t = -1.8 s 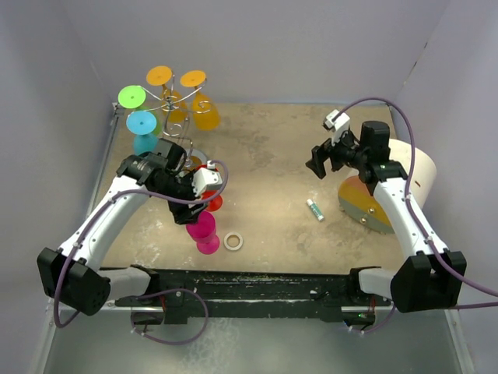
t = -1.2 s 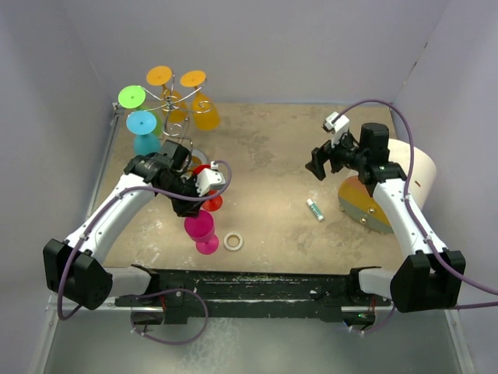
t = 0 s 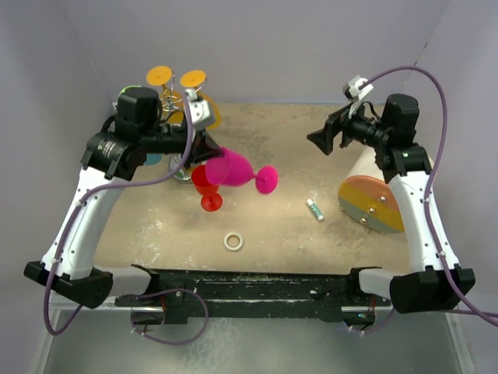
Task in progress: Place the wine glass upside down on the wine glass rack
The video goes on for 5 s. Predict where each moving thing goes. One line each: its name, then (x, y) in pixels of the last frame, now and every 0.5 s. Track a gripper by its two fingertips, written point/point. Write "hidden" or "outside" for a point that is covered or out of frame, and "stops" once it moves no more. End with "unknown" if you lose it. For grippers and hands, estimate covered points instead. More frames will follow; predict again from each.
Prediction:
pink wine glass: (237, 170) (246, 107) (245, 99) (244, 97) (244, 97) (252, 97) (264, 99) (261, 114) (238, 121) (221, 116) (212, 118)
robot's left gripper: (225, 152)/(225, 152) (225, 93)/(225, 93) (224, 86)/(224, 86) (224, 85)/(224, 85) (224, 84)/(224, 84) (218, 85)/(224, 91) (173, 83)/(196, 103) (128, 78)/(164, 96) (112, 79)/(152, 93) (108, 81)/(149, 94) (108, 81)/(149, 95)
robot's right gripper: (308, 135)/(328, 117) (300, 106)/(313, 96) (277, 107)/(285, 100) (279, 100)/(284, 97) (278, 100)/(279, 99) (286, 94)/(287, 94) (306, 88)/(306, 88) (295, 95)/(296, 95) (262, 102)/(262, 101) (240, 88)/(240, 88) (224, 92)/(224, 92)

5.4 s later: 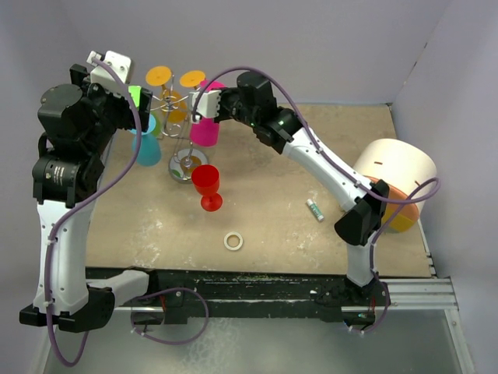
pink wine glass: (206, 118) (202, 122) (194, 128) (194, 132) (201, 131) (207, 133) (215, 133) (216, 132) (210, 130) stops
robot's left gripper: (107, 84)/(148, 99) (102, 83)/(144, 97) (102, 85)/(143, 99) (101, 85)/(142, 100) (102, 85)/(143, 100) (102, 86)/(143, 100) (112, 87)/(151, 105) (110, 88)/(149, 107) (134, 98)/(166, 122) (168, 128)/(186, 154) (202, 173)/(207, 193)
robot's right gripper: (216, 92)/(216, 92) (209, 98)/(209, 98) (202, 103)/(201, 102) (201, 106)/(201, 106) (209, 101)/(209, 101) (214, 109)/(214, 109) (215, 106)/(215, 103) (217, 108)/(217, 101) (221, 124)/(222, 110) (253, 123)/(263, 100) (281, 137)/(297, 111)

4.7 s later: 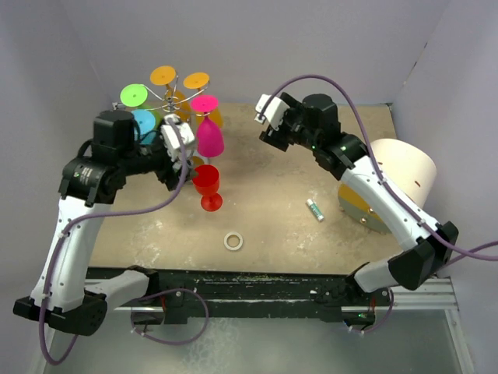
red wine glass: (207, 186) (207, 186) (207, 186) (209, 187) (211, 187) (228, 169) (248, 130) (248, 112) (249, 94) (250, 82) (255, 84)
robot's left gripper: (186, 147)/(198, 173) (206, 176)/(210, 193) (212, 183)/(215, 198) (212, 193)/(213, 196) (211, 198)/(211, 198) (224, 177)/(224, 177) (241, 130)/(241, 130) (243, 97)/(243, 97) stops
robot's right gripper: (267, 132)/(279, 108) (280, 137)/(297, 111) (283, 139)/(296, 115) (284, 139)/(296, 119) (286, 139)/(299, 119) (302, 122)/(316, 107) (291, 115)/(303, 106) (287, 97)/(298, 90) (281, 89)/(289, 86) (276, 90)/(282, 88) (279, 85)/(279, 85)

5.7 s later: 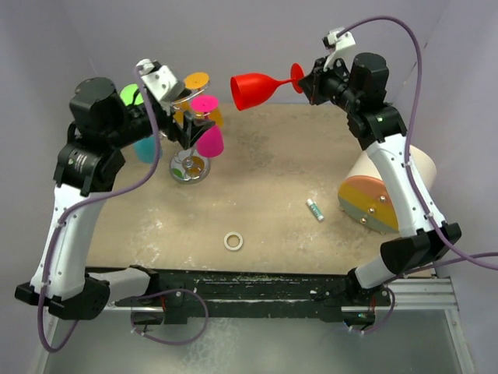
red wine glass: (261, 88) (244, 122) (215, 152) (196, 163) (192, 149) (190, 143) (185, 137) (179, 135) (169, 140) (168, 146) (176, 149)
robot's left gripper: (193, 92)/(215, 120) (114, 90)/(154, 106) (88, 96)/(129, 102) (84, 96)/(125, 99) (75, 96)/(116, 98) (75, 94)/(116, 97) (73, 94)/(115, 97) (70, 91)/(113, 93) stops
robot's right gripper: (298, 81)/(298, 81) (279, 100)/(279, 100) (237, 114)/(237, 113) (202, 129)/(202, 128) (192, 120)/(192, 120) (188, 119)/(188, 119) (180, 114)/(180, 113) (173, 115)/(173, 114) (165, 118)/(164, 117) (161, 123)/(161, 123) (171, 128)/(171, 128)

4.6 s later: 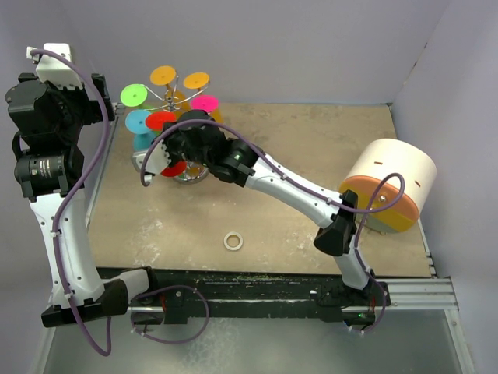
red wine glass: (168, 146) (178, 149) (184, 155) (181, 149) stops
robot's left gripper: (64, 92)/(106, 92) (68, 91)/(110, 92) (72, 90)/(114, 93) (75, 91)/(117, 97) (91, 97)/(129, 105) (103, 100)/(138, 110) (99, 99)/(135, 109) (87, 108)/(126, 114) (85, 112)/(125, 117) (97, 117)/(137, 129) (105, 127)/(142, 137)
robot's right gripper: (163, 126)/(162, 125) (174, 128)/(173, 127) (180, 134)/(179, 133) (184, 138)/(182, 132) (191, 144)/(186, 125) (221, 137)/(226, 105) (290, 124)/(316, 97) (320, 116)/(352, 100) (363, 114)/(404, 103) (376, 124)/(421, 117) (382, 130)/(426, 126)

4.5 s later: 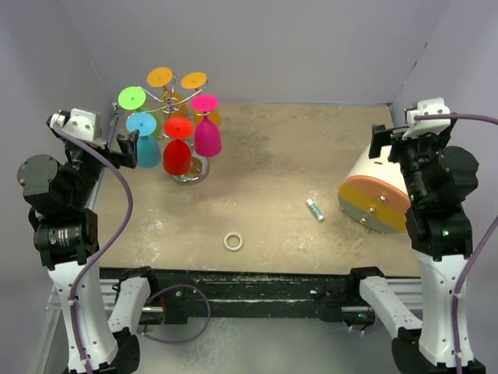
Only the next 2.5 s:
robot's left gripper: (97, 117)/(137, 128) (105, 127)/(142, 137) (96, 132)/(135, 139) (96, 133)/(135, 140) (99, 133)/(138, 142) (100, 133)/(138, 142)
robot's right gripper: (375, 124)/(419, 116) (383, 130)/(427, 126) stops

